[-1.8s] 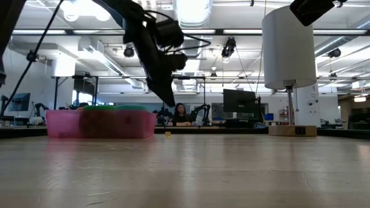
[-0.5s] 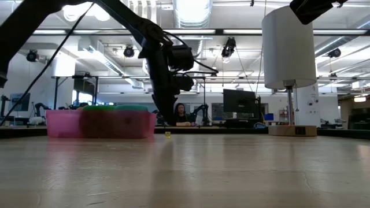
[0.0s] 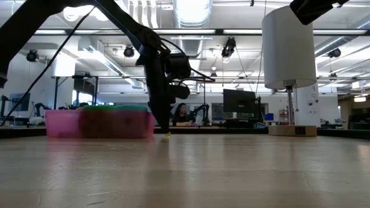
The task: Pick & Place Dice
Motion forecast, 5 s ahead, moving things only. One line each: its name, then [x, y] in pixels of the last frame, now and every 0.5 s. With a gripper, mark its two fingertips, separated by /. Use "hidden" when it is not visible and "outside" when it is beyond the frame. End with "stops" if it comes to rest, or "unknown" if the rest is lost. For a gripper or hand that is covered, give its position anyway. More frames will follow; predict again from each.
small yellow die: [168, 135] [168, 135] [168, 116] [159, 98] [113, 87] [88, 93] [83, 104] [86, 105] [93, 105] [91, 105] [89, 105]
robot's left gripper: [166, 131]/[166, 132] [167, 133]/[167, 134] [167, 133]/[167, 133] [163, 89]/[164, 88] [114, 70]/[116, 69] [79, 99]/[81, 99] [83, 104]/[91, 103] [79, 105]/[93, 103] [91, 105]/[107, 99] [71, 108]/[88, 106] [75, 101]/[88, 98]

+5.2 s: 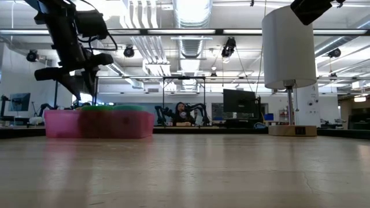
robot's left gripper: [80, 100]/[93, 97] [101, 69]/[103, 68] [96, 48]/[96, 48] [90, 38]/[90, 38] [80, 26]/[80, 26] [80, 26]/[80, 26] [91, 43]/[91, 43] [102, 64]/[102, 64] [102, 66]/[102, 66] [102, 64]/[102, 63] [102, 62]/[102, 62]
robot's right gripper: [300, 9]/[297, 12] outside outside outside outside outside outside outside [306, 10]/[306, 10] [304, 33]/[304, 33] [304, 33]/[304, 33]

